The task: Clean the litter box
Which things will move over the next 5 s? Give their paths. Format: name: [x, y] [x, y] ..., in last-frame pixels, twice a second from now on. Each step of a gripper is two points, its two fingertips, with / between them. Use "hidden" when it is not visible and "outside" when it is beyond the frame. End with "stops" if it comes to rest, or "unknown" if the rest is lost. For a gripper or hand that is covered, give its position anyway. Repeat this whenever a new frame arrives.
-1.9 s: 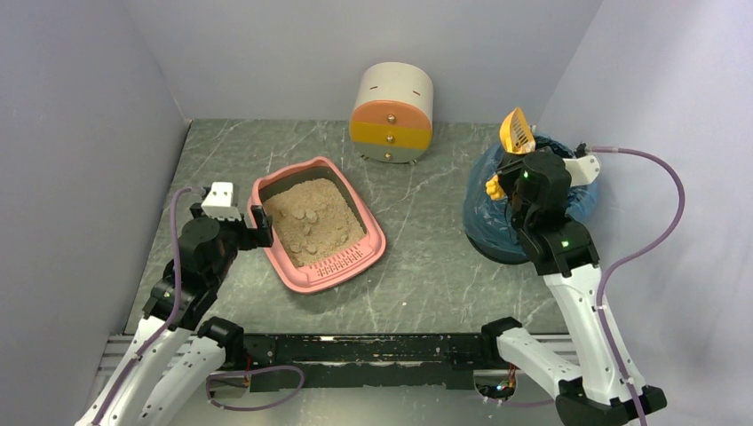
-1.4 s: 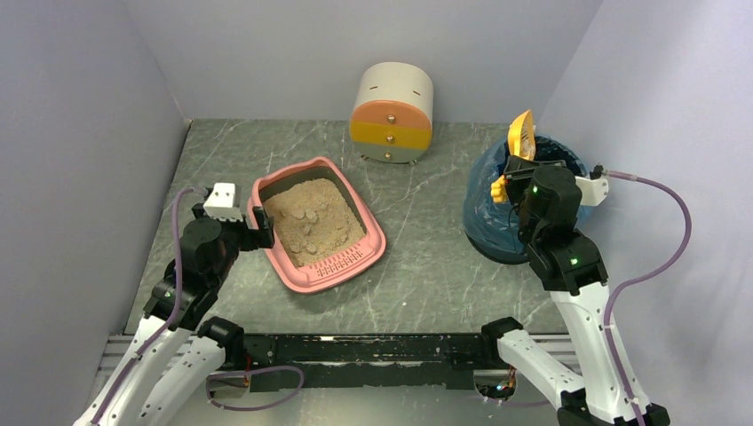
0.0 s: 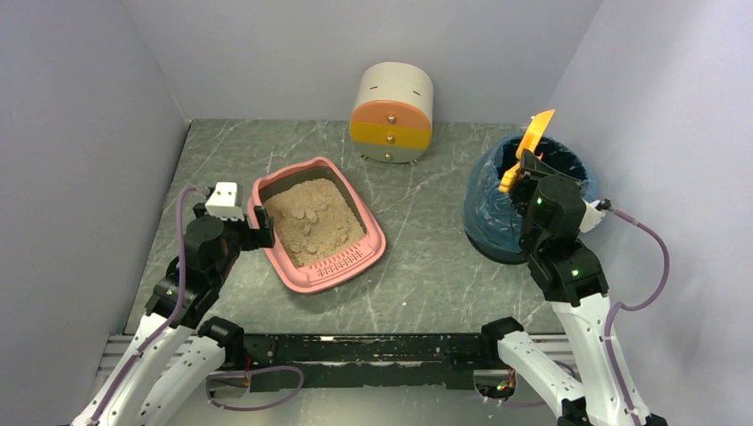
yellow slotted litter scoop: [527, 148] [527, 149] [527, 148] [531, 144] [534, 138] [526, 128] [498, 133] [449, 138] [399, 164] [355, 196] [347, 219]
robot's left gripper: [236, 214]/[273, 216] [236, 214]/[273, 217] [236, 214]/[273, 217] [236, 214]/[274, 217] [235, 214]/[273, 217] [233, 214]/[271, 216] [232, 214]/[270, 216] [232, 215]/[270, 216] [239, 218]/[275, 217] [250, 221]/[283, 216] [240, 223]/[273, 213]
robot's right gripper: [526, 153]/[523, 160] [524, 155]/[519, 161] [524, 154]/[517, 160] [528, 156]/[520, 160] [530, 149]/[523, 154] [523, 135]/[521, 142] [500, 142]/[507, 147] [451, 151]/[459, 147] [421, 174]/[425, 165] [374, 204]/[376, 196] [356, 225]/[359, 218]

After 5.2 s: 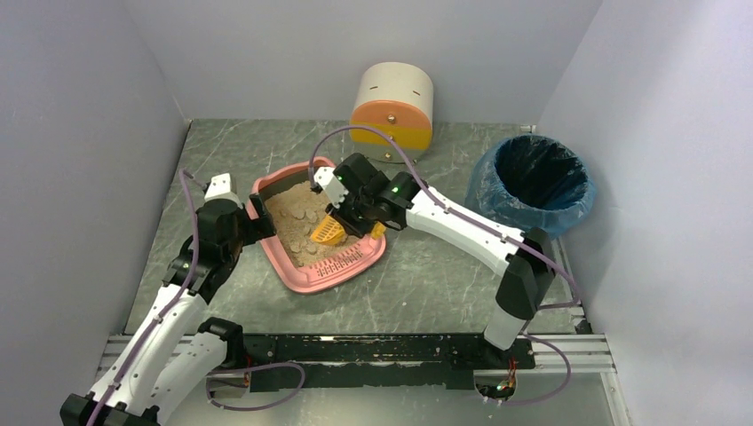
yellow slotted litter scoop: [342, 231] [337, 232] [333, 233] [331, 233] [330, 233] [333, 227] [342, 213] [348, 210] [345, 213] [342, 215] [339, 219]
beige litter clumps: [309, 218] [309, 218] [310, 218] [310, 220] [310, 221] [313, 216] [322, 202] [329, 200] [328, 206] [326, 211] [325, 216]
robot's left gripper: [237, 223]/[270, 215] [233, 217]/[268, 211] [233, 217]/[268, 212] [233, 217]/[268, 212] [234, 217]/[269, 212] [238, 215]/[273, 212] [237, 207]/[273, 207] [231, 206]/[267, 206] stops
robot's right gripper: [349, 231]/[353, 224] [342, 236]/[346, 230] [335, 235]/[339, 230] [330, 233]/[334, 228] [334, 235]/[338, 230] [341, 235]/[345, 229] [350, 226]/[355, 221] [356, 220]/[362, 215] [356, 228]/[360, 221] stops

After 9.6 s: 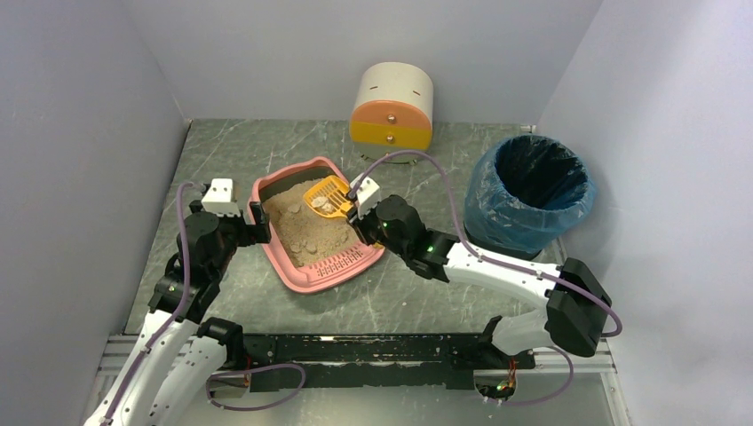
yellow slotted litter scoop: [341, 206] [352, 201] [369, 180] [390, 157] [418, 143] [448, 134] [477, 128] [491, 133] [500, 138] [504, 147] [508, 156]
beige litter clumps: [322, 204] [333, 194] [353, 167] [378, 140] [411, 125] [447, 117] [481, 111] [497, 115] hidden hidden hidden
robot's right gripper: [348, 219]/[354, 214] [356, 212]/[362, 208] [370, 191]/[378, 189] [387, 166]/[395, 166] [414, 151]/[422, 154] [441, 144]/[448, 148] [471, 135]/[477, 141] [487, 139]/[492, 145] [499, 143]/[503, 151] [504, 155]/[505, 163] [507, 165]/[505, 172]

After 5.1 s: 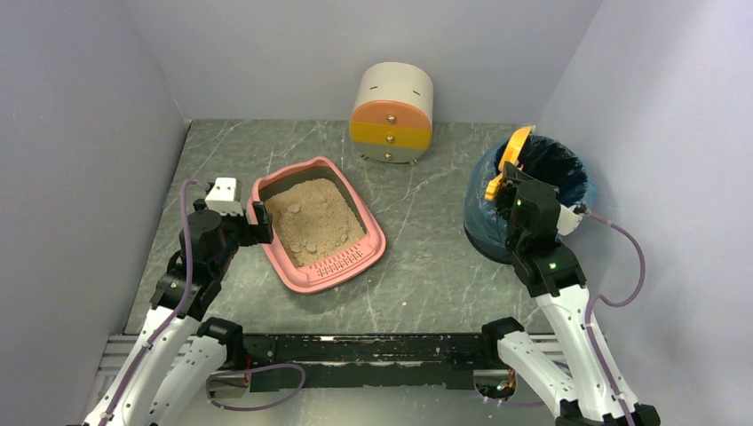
yellow slotted litter scoop: [509, 159] [515, 164] [521, 162] [528, 158] [533, 139] [530, 140] [492, 122] [410, 142] [352, 194] [344, 221] [334, 226]
robot's left gripper: [234, 212]/[271, 213] [235, 212]/[271, 214] [237, 212]/[273, 215] [238, 213]/[274, 215] [238, 213]/[274, 216] [237, 213]/[273, 215] [239, 214]/[275, 217] [242, 213]/[275, 215] [258, 196]/[280, 195] [286, 204]/[305, 204] [304, 219]/[311, 219]
robot's right gripper: [508, 165]/[505, 172] [511, 169]/[506, 175] [512, 168]/[506, 172] [523, 168]/[516, 171] [526, 148]/[520, 153] [523, 148]/[522, 155] [489, 138]/[494, 142] [415, 157]/[422, 155] [367, 203]/[370, 196] [362, 227]/[363, 219] [354, 233]/[354, 225]

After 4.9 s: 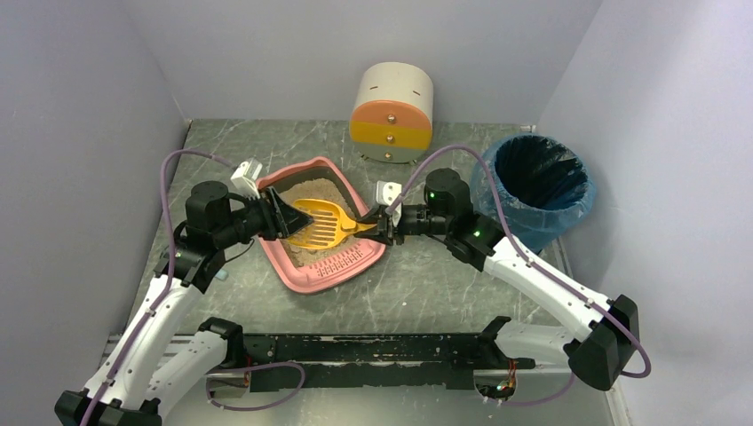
yellow slotted litter scoop: [334, 226] [333, 227] [333, 225] [327, 210] [330, 212] [330, 208] [330, 188] [338, 190] [335, 208] [331, 225] [321, 228]
robot's left gripper: [302, 218]/[312, 218] [308, 217]/[308, 217] [309, 214]/[309, 214] [304, 203]/[304, 203] [306, 206]/[307, 206] [296, 206]/[305, 203] [247, 196]/[277, 189] [249, 222]/[280, 212] [262, 221]/[287, 213] [262, 214]/[287, 209] [252, 218]/[277, 214]
robot's right gripper: [354, 233]/[355, 224] [354, 235]/[355, 226] [361, 232]/[365, 213] [342, 219]/[348, 191] [360, 222]/[362, 197] [355, 219]/[356, 209] [354, 202]/[358, 195] [349, 206]/[356, 202] [344, 227]/[351, 222] [342, 233]/[349, 228] [329, 235]/[336, 230]

